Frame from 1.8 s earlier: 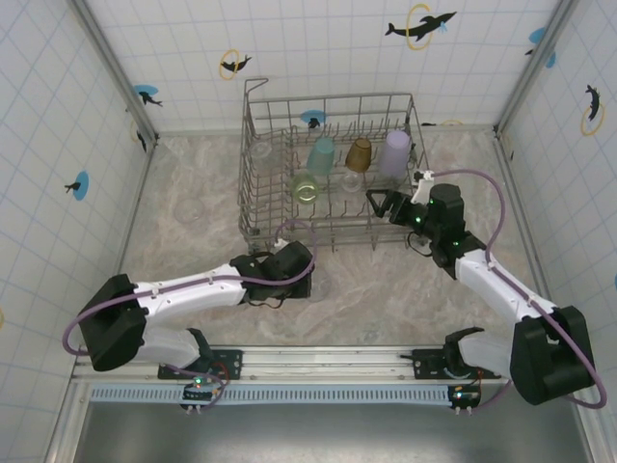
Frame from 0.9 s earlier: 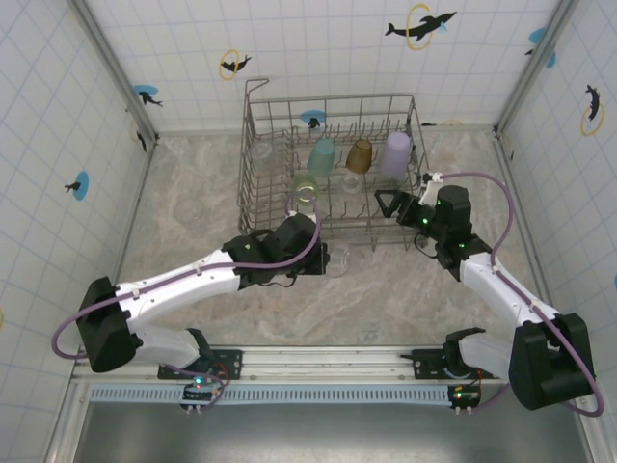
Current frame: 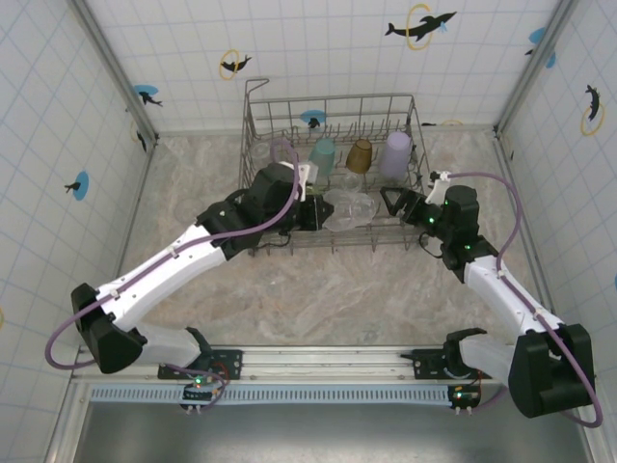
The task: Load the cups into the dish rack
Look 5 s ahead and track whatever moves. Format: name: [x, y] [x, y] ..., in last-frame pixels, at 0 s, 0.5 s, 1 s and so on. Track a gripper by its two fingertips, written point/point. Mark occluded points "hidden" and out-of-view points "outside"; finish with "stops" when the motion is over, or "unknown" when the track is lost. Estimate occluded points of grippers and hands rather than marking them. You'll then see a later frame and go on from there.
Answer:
clear plastic cup: [348, 210] [334, 182] [336, 166] [334, 157] [331, 156] [330, 155] [329, 155] [327, 157] [323, 164] [308, 176] [299, 185]
robot's left gripper: [330, 210]/[332, 210] [318, 185]/[318, 185] [323, 171]/[323, 171] [319, 164]/[319, 163] [319, 163]/[319, 163] [320, 160]/[320, 160] [320, 159]/[321, 159] [314, 158]/[317, 152] [285, 135]/[290, 124] [238, 139]/[250, 123] [204, 169]/[222, 150]
robot's right gripper: [382, 189]/[404, 197] [379, 188]/[400, 195] [372, 184]/[387, 189] [368, 166]/[375, 174] [353, 152]/[355, 164] [346, 147]/[345, 160] [342, 144]/[340, 155] [340, 148]/[340, 158] [336, 152]/[344, 157] [311, 164]/[326, 161] [290, 185]/[307, 175]

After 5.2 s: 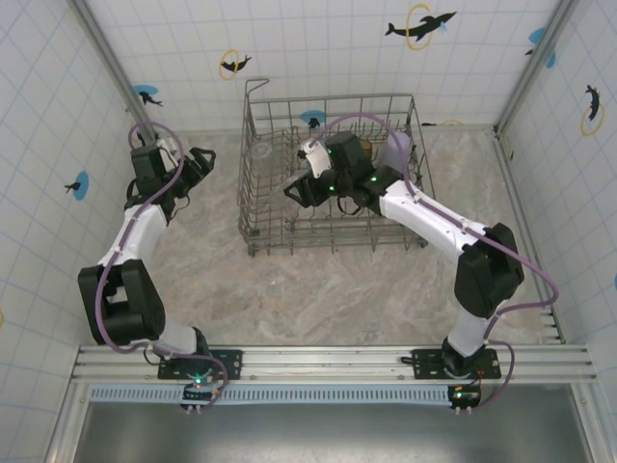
clear plastic cup: [297, 187] [287, 199] [278, 216] [273, 222] [270, 225] [265, 226] stops
robot's left gripper: [195, 173]/[214, 154] [193, 173]/[212, 154] [193, 173]/[212, 154] [192, 173]/[211, 154] [194, 174]/[212, 154] [193, 174]/[211, 154] [193, 174]/[211, 154] [192, 174]/[210, 154] [180, 180]/[202, 161] [178, 194]/[203, 176] [188, 206]/[210, 194]
robot's right gripper: [287, 191]/[303, 179] [281, 202]/[296, 188] [270, 220]/[284, 204] [265, 222]/[278, 205] [263, 224]/[276, 207] [256, 226]/[271, 204] [255, 225]/[276, 201] [280, 210]/[306, 189] [299, 214]/[328, 196] [321, 210]/[353, 197] [321, 210]/[353, 197]

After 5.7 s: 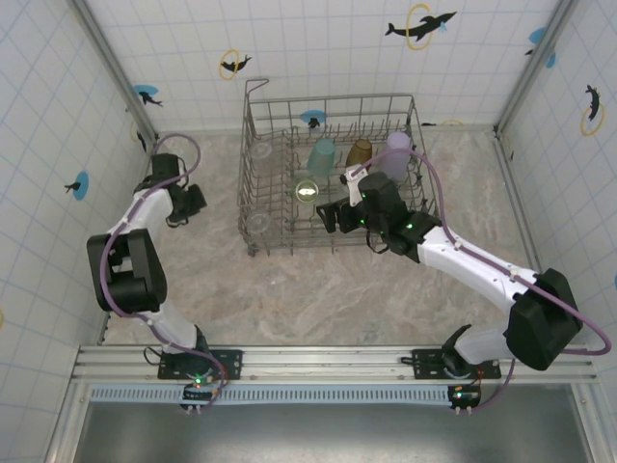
clear plastic cup: [191, 212] [193, 211] [196, 207] [196, 205] [205, 188] [214, 171] [237, 161] [275, 174] [286, 176] [291, 176] [292, 175]
robot's left gripper: [197, 208]/[197, 208] [196, 207]/[197, 206] [198, 200]/[199, 200] [196, 202]/[196, 201] [193, 183]/[193, 183] [205, 171]/[205, 171] [228, 163]/[228, 163] [266, 172]/[266, 172] [278, 174]/[278, 174] [283, 174]/[283, 173] [284, 173]/[284, 173]
robot's right gripper: [318, 209]/[350, 197] [317, 209]/[349, 197] [315, 208]/[346, 197] [309, 207]/[338, 197] [310, 204]/[337, 195] [315, 197]/[338, 194] [308, 188]/[325, 188] [304, 181]/[316, 182] [302, 175]/[311, 177] [302, 171]/[308, 173] [307, 164]/[309, 168]

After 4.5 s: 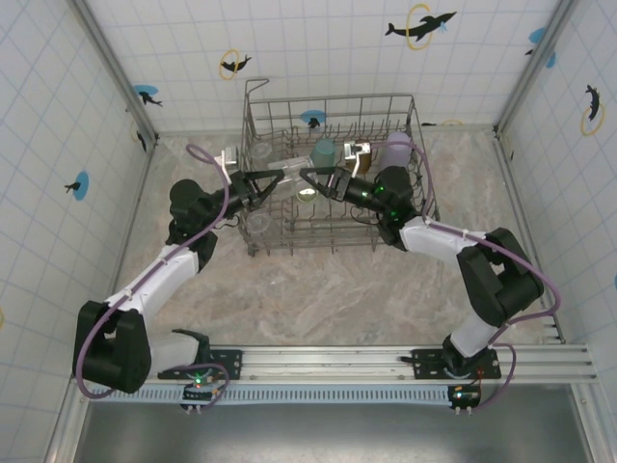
clear plastic cup: [291, 176] [292, 175] [291, 174] [291, 171] [291, 167] [287, 166] [282, 167] [277, 168] [273, 175] [269, 181] [266, 187]
robot's left gripper: [283, 174]/[283, 173] [284, 173]/[284, 173] [284, 175]/[286, 169] [262, 158]/[279, 154] [234, 159]/[261, 154] [209, 150]/[239, 142] [199, 161]/[230, 152] [192, 190]/[223, 179] [184, 190]/[215, 178] stops
robot's right gripper: [302, 170]/[308, 173] [307, 164]/[309, 168] [305, 168]/[309, 171] [302, 155]/[310, 156] [301, 154]/[312, 155] [296, 156]/[313, 155] [277, 161]/[297, 155] [267, 166]/[287, 158] [259, 173]/[279, 163] [259, 184]/[278, 174] [256, 184]/[275, 173]

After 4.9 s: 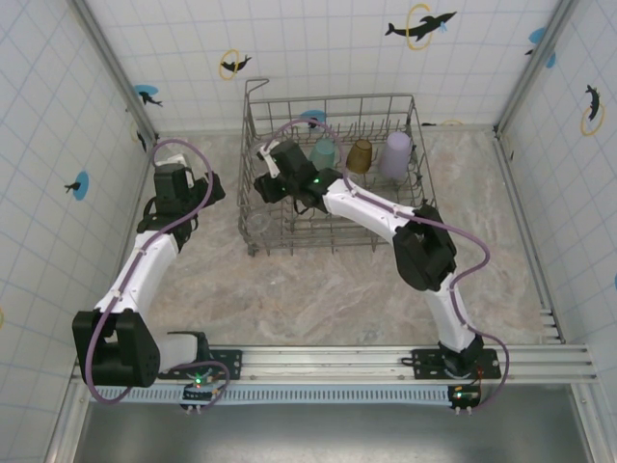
robot's left gripper: [185, 190]/[216, 177] [186, 190]/[217, 177] [187, 191]/[218, 178] [187, 191]/[218, 178] [186, 191]/[217, 178] [180, 193]/[211, 178] [163, 208]/[193, 190] [159, 231]/[187, 212] [161, 261]/[189, 242] [163, 266]/[192, 249] [170, 245]/[202, 233]
robot's right gripper: [257, 185]/[275, 174] [256, 190]/[273, 176] [253, 194]/[274, 177] [252, 187]/[280, 168] [267, 163]/[298, 145] [324, 159]/[359, 146] [391, 154]/[430, 154] [458, 177]/[493, 193] [471, 209]/[504, 229] [473, 235]/[506, 255] [465, 237]/[497, 256]

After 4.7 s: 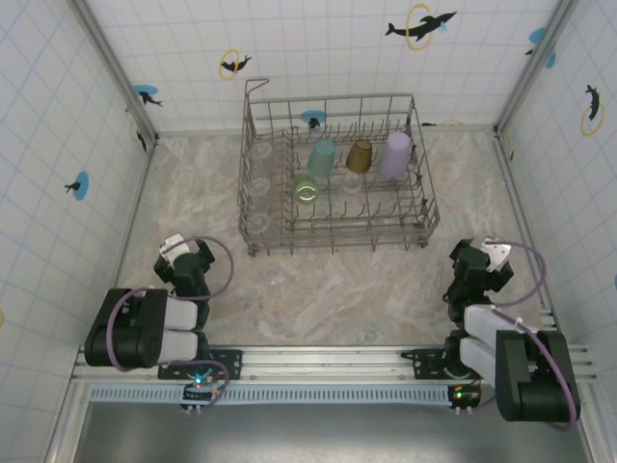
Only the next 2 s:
robot's left gripper: [163, 254]/[194, 239] [170, 243]/[202, 232] stops
robot's right gripper: [473, 240]/[504, 261] [461, 232]/[494, 250] [446, 235]/[481, 246] [442, 230]/[477, 240] [442, 229]/[477, 238]

